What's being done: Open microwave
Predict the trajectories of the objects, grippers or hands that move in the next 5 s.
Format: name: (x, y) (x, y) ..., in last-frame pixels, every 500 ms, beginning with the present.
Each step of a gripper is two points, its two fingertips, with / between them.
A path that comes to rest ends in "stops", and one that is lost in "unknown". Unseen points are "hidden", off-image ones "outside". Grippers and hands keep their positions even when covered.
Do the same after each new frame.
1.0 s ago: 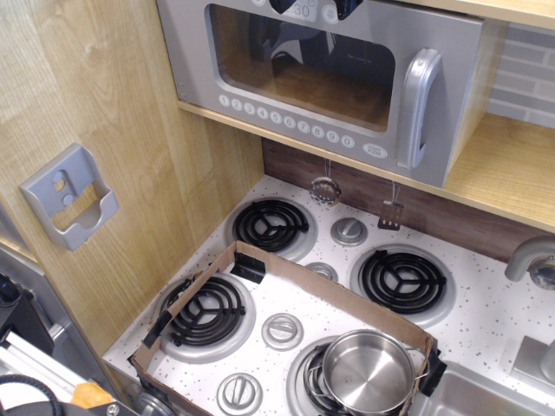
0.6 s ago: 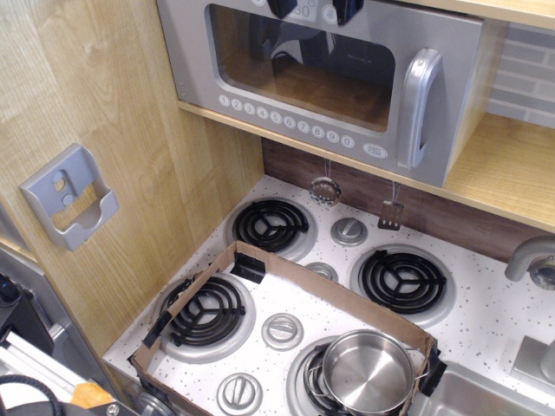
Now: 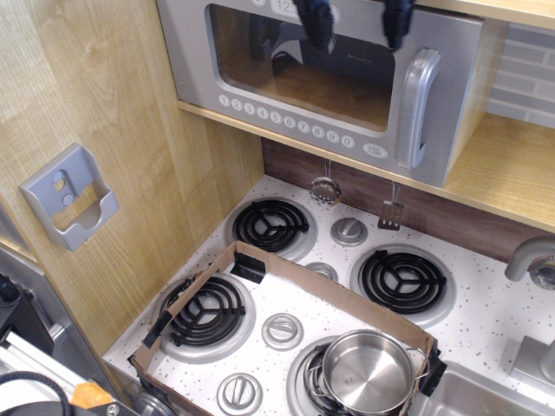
gray microwave door: (310, 74) (310, 74) (310, 74) (310, 74) (310, 74) (305, 79) (297, 88) stops
black robot gripper: (323, 49)/(394, 49) (359, 57)/(434, 65) (373, 81)/(442, 96) (362, 97)/(431, 108) (384, 89)/(435, 100) (386, 104)/(424, 113) (365, 124)/(408, 131) (379, 144)/(455, 149) (493, 146)/(553, 156) (539, 127)/(553, 150) (492, 96)/(553, 130)

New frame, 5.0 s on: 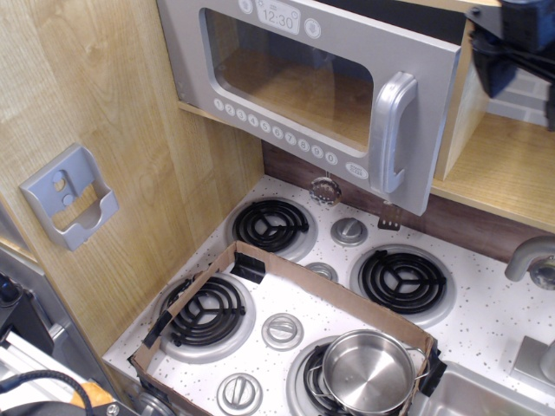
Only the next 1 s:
gray microwave door: (297, 88) (280, 100) (252, 114)
black robot gripper: (492, 96)/(553, 130) (430, 118)/(494, 147) (363, 167)/(436, 189)

